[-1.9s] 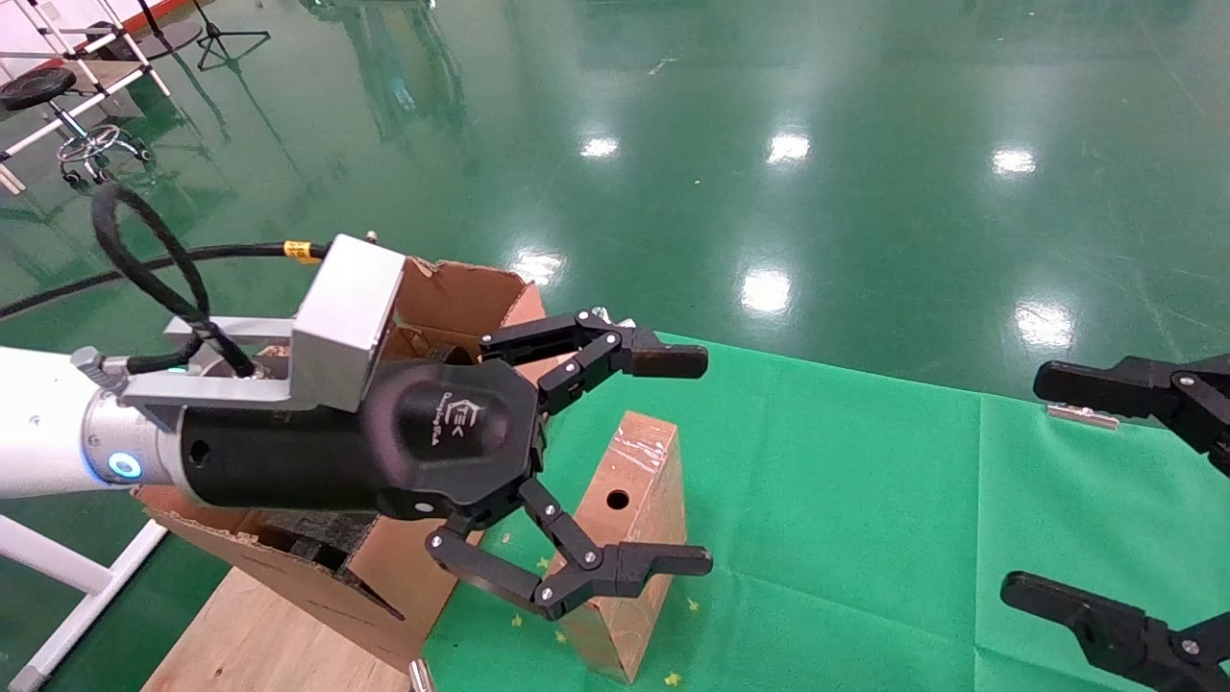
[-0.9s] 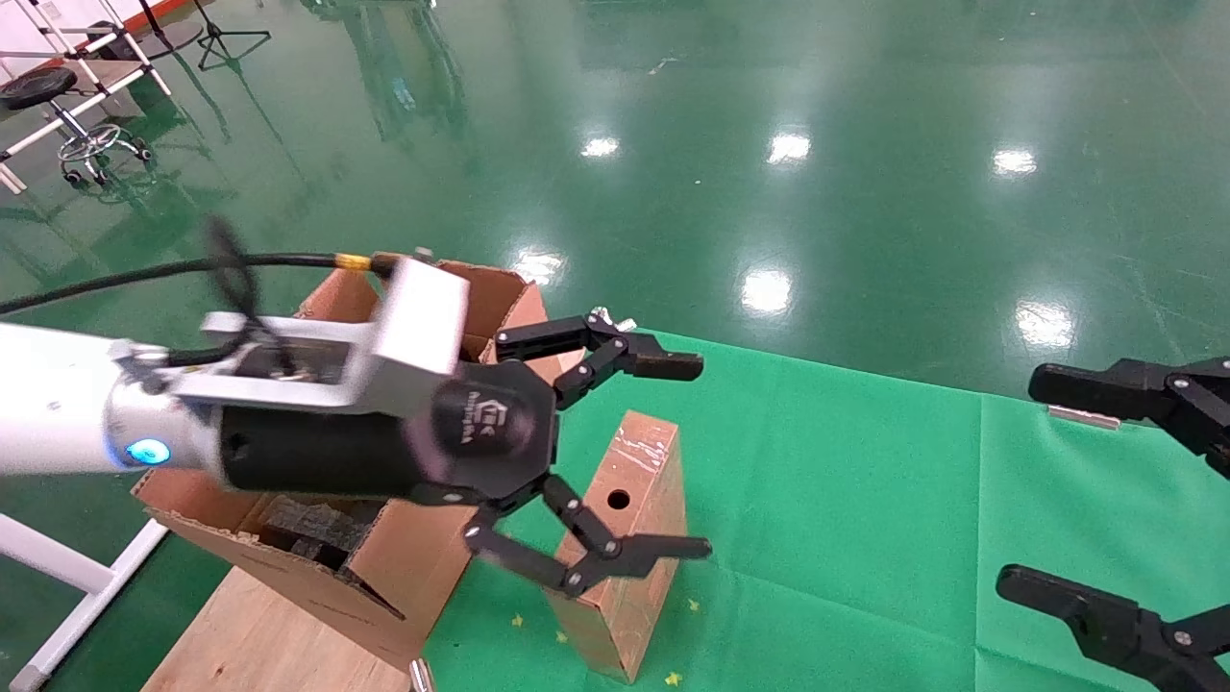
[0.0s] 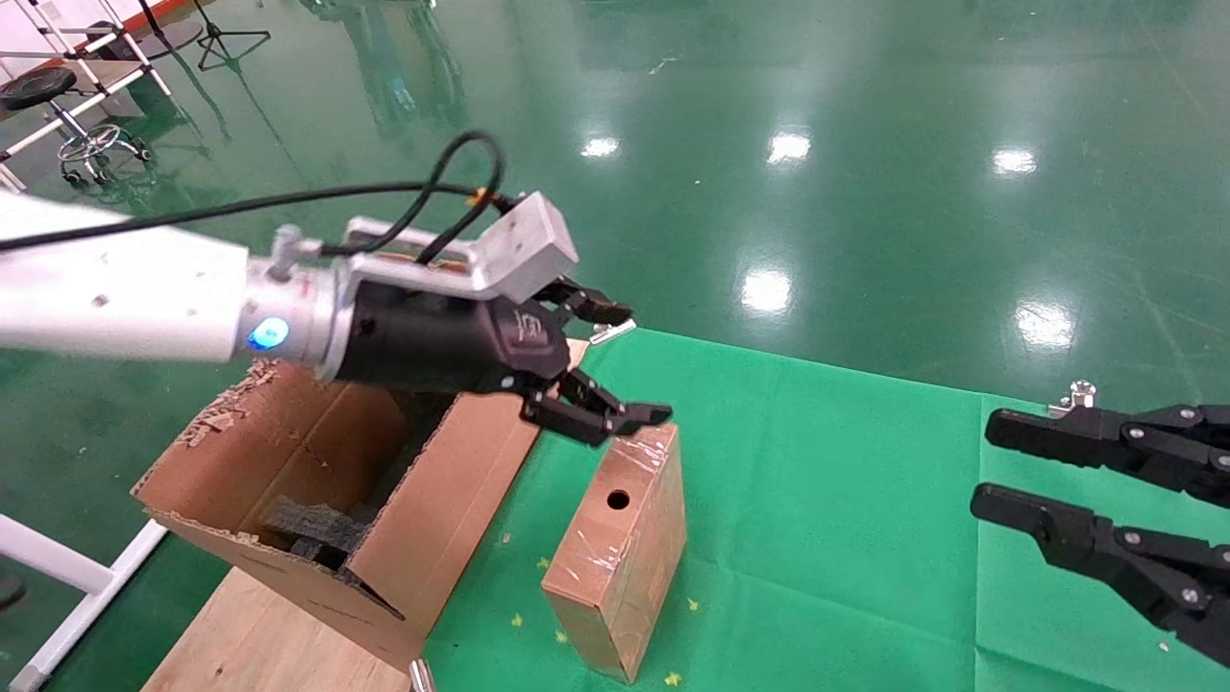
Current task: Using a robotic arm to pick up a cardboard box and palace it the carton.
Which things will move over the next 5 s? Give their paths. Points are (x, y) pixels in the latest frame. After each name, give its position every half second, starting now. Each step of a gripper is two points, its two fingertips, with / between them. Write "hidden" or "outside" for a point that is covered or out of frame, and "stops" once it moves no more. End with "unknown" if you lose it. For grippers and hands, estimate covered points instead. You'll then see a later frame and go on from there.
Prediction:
small taped cardboard box: (617, 546) (617, 546) (617, 546) (617, 546) (617, 546) (616, 546) (606, 547) (599, 446) (473, 175) (306, 304) (299, 393)
robot's left gripper: (669, 430)/(646, 342) (664, 429)/(622, 365) (662, 489)/(614, 426) (654, 539)/(609, 472) (655, 548)/(613, 478) (655, 547)/(614, 479) (653, 538)/(622, 488) (635, 423)/(621, 401) (475, 169)/(463, 156) (333, 247)/(322, 236) (304, 330)/(293, 323)
robot's right gripper: (1180, 574)/(1193, 476) (1171, 533)/(1175, 506) (1171, 524)/(1173, 514) (1171, 524)/(1173, 514) (1172, 524)/(1173, 514) (1172, 537)/(1177, 503) (1183, 581)/(1197, 471) (1214, 632)/outside outside stops

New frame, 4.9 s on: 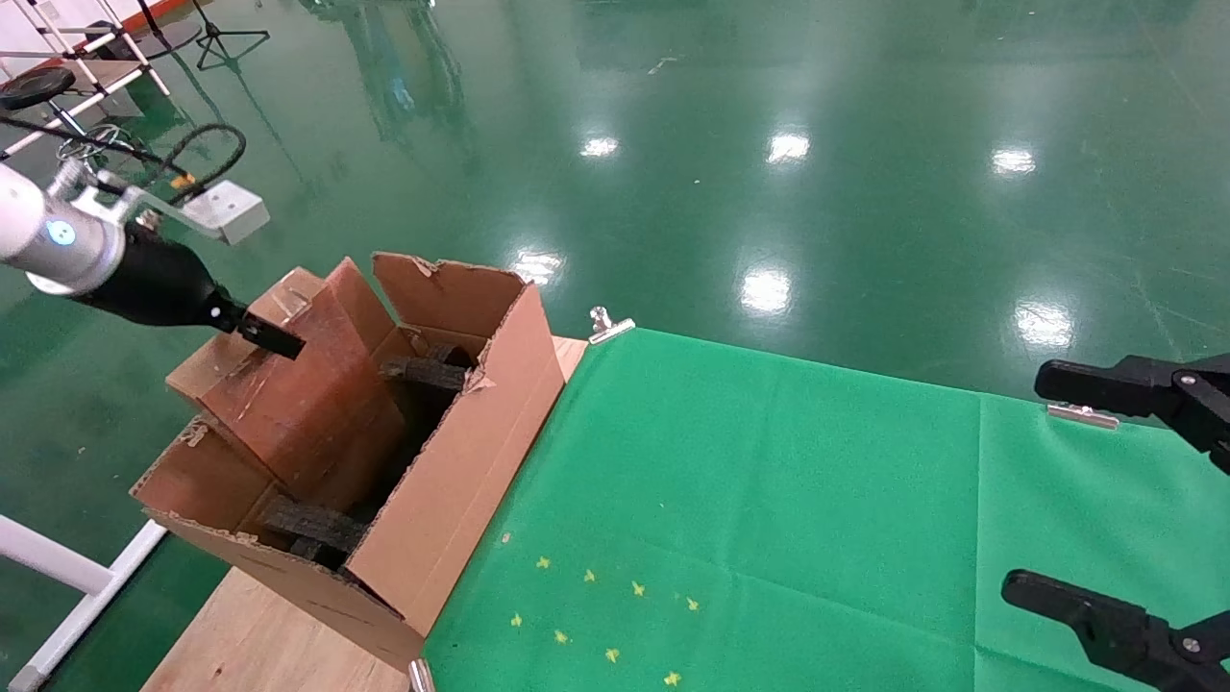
small taped cardboard box: (296, 390) (311, 406) (319, 422) (327, 438) (330, 445) (334, 452) (368, 483) (394, 506) stops
robot's left gripper: (307, 324)/(296, 316) (303, 349)/(292, 342) (305, 369)/(294, 362) (317, 394)/(306, 387) (330, 410)/(319, 403) (334, 409)/(320, 400) (348, 386)/(320, 369) (387, 306)/(342, 283) (415, 302)/(367, 276) (514, 311)/(474, 276) (601, 335)/(568, 281)

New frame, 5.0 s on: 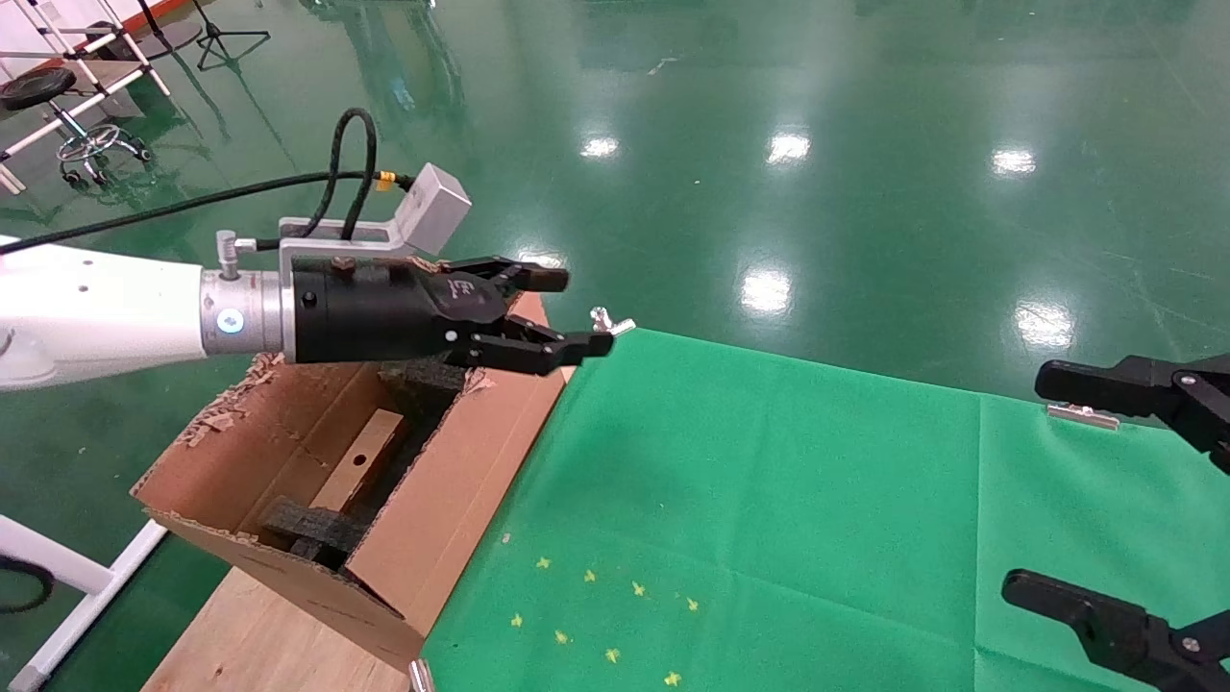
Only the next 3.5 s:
robot's left gripper: (601, 335)/(568, 281) (668, 398)/(646, 306) (700, 545)/(700, 378) (700, 568)/(704, 390) (700, 553)/(701, 383) stops

